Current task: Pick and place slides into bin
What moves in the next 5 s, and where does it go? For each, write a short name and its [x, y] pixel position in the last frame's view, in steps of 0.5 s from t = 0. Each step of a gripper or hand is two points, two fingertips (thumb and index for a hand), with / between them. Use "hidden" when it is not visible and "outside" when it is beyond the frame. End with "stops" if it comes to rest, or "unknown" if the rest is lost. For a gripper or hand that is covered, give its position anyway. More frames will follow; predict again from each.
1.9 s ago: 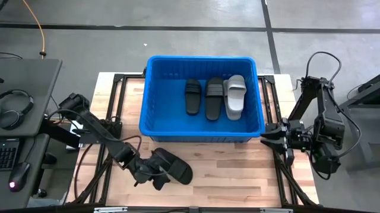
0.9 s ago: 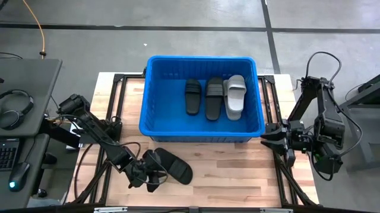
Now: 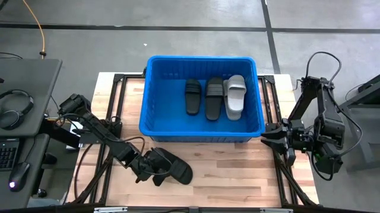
black slide with ribbed strap: [173, 166] [173, 166] [173, 166] [175, 166] [180, 170] [190, 172] [198, 148] [202, 126] [204, 122] [204, 122] [206, 119]
robot's left gripper: [165, 168]/[169, 176] [168, 172]/[173, 177] [170, 169]/[174, 173] [172, 171]/[172, 171] [178, 176]/[178, 176] [188, 182]/[188, 182] [199, 157]/[199, 157] [204, 128]/[204, 128] stops
robot's right gripper: [261, 140]/[261, 135] [260, 143]/[260, 138] [260, 143]/[260, 138] [260, 143]/[260, 139] [260, 143]/[260, 139] [260, 143]/[260, 140] [263, 136]/[262, 133] [256, 127]/[255, 123] [239, 129]/[240, 125] [230, 130]/[231, 126] [228, 125]/[229, 124]

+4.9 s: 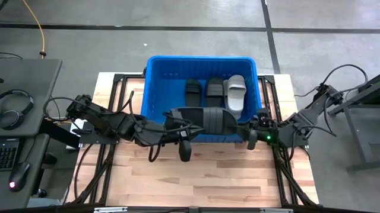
black slide with ribbed strap: [204, 121] [214, 112] [225, 103] [230, 100] [230, 104] [229, 108] [229, 111] [229, 114] [228, 115] [228, 116] [220, 104]
robot's left gripper: [205, 128]/[205, 128] [203, 126]/[204, 127] [187, 113]/[188, 121] [185, 108]/[183, 120] [193, 111]/[188, 118] [196, 108]/[192, 113] [199, 113]/[193, 117] [199, 114]/[195, 116] [201, 118]/[198, 119] [200, 118]/[199, 119] [197, 111]/[196, 112]
robot's right gripper: [228, 126]/[229, 125] [235, 117]/[235, 117] [251, 109]/[251, 109] [256, 106]/[256, 106] [255, 109]/[255, 109] [255, 109]/[255, 109] [255, 113]/[255, 113] [255, 115]/[255, 115] [254, 116]/[254, 116] [255, 112]/[254, 112] [267, 87]/[266, 87]

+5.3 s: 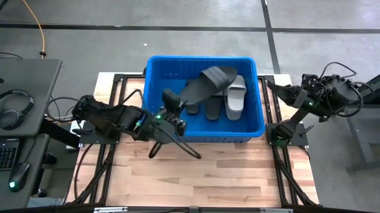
black slide with ribbed strap: [208, 86] [192, 85] [191, 92] [187, 95] [187, 96] [188, 96] [189, 96] [191, 96] stops
human hand: outside outside outside outside outside [1, 179]/[11, 176] [13, 169]/[26, 169] [14, 171]/[26, 170] [15, 172]/[26, 172] [9, 172]/[20, 172] [10, 172]/[21, 172]
robot's left gripper: [187, 98]/[187, 100] [181, 93]/[181, 95] [183, 97]/[183, 100] [182, 98]/[182, 100] [182, 96]/[182, 98] [185, 95]/[185, 97] [187, 95]/[187, 97] [187, 98]/[187, 102] [188, 104]/[188, 110] [198, 104]/[199, 111] [197, 100]/[198, 103]
robot's right gripper: [269, 86]/[267, 85] [268, 87]/[266, 86] [267, 88]/[266, 87] [266, 91]/[265, 89] [266, 91]/[265, 89] [266, 91]/[265, 89] [266, 91]/[265, 89] [266, 91]/[265, 89] [266, 91]/[265, 89] [266, 91]/[265, 89] [268, 101]/[267, 95]

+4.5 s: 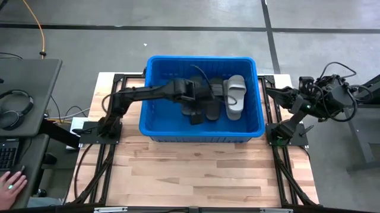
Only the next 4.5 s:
robot's left gripper: [198, 104]/[199, 111] [197, 100]/[198, 103] [148, 80]/[147, 80] [125, 91]/[125, 91] [138, 111]/[138, 111] [142, 124]/[142, 124] [141, 131]/[141, 131] [140, 135]/[140, 135] [140, 143]/[140, 143] [144, 141]/[144, 141]
robot's right gripper: [266, 91]/[265, 89] [268, 101]/[267, 95] [289, 83]/[289, 83] [269, 98]/[269, 98] [266, 103]/[266, 103] [262, 109]/[262, 109] [259, 115]/[259, 115] [258, 115]/[258, 115] [258, 119]/[258, 119] [255, 126]/[255, 126]

